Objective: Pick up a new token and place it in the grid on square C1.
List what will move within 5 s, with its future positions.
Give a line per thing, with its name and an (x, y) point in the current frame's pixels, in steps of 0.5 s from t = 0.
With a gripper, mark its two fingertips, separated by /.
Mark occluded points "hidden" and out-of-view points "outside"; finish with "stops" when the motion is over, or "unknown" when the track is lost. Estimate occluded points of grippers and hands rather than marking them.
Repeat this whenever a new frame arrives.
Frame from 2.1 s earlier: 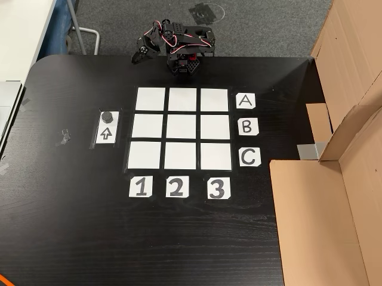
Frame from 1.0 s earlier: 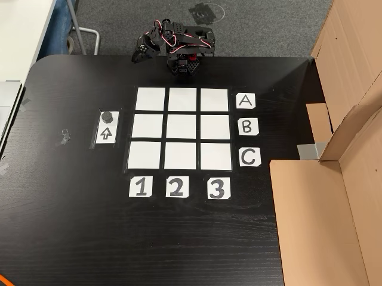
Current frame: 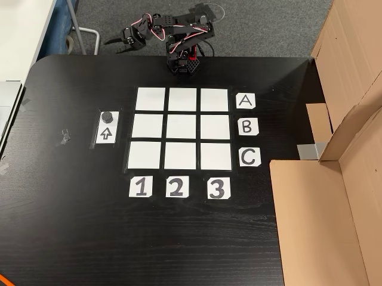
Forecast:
gripper: (114, 52)/(103, 45) (106, 60)/(93, 59) (99, 66)/(89, 71) (99, 77)/(85, 83) (108, 89)/(97, 103) (100, 88)/(99, 106) (98, 91)/(105, 112) (99, 96)/(109, 119) (94, 97)/(106, 121) (90, 94)/(103, 120) (94, 97)/(107, 122)

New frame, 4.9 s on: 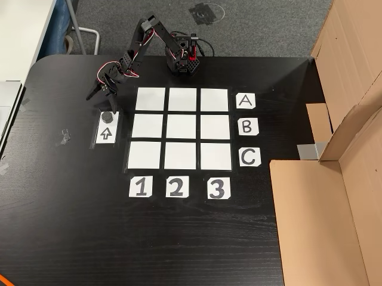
dark grey token: (107, 117) (107, 117) (107, 117) (106, 116) (106, 115) (104, 113) (103, 111) (100, 109) (102, 112) (113, 123) (124, 133)
gripper: (92, 95)/(104, 120) (103, 107)/(121, 130) (102, 108)/(120, 131) (96, 113)/(103, 122) (98, 112)/(111, 129) (98, 111)/(109, 126) (98, 112)/(101, 117) (93, 109)/(97, 114) (93, 112)/(98, 117) (107, 124)/(113, 128) (117, 136)/(124, 139)

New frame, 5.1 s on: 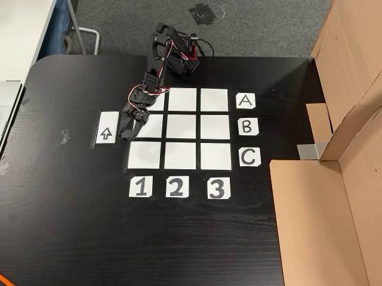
dark grey token: (127, 135) (138, 141) (141, 146) stops
gripper: (119, 138)/(126, 141) (131, 144)/(139, 147) (134, 148)/(142, 150) (133, 149)/(152, 155) (123, 139)/(141, 144) (106, 114)/(119, 117) (90, 79)/(91, 79) (91, 55)/(80, 50) (110, 55)/(93, 48) (125, 61)/(107, 55) (131, 60)/(112, 53)

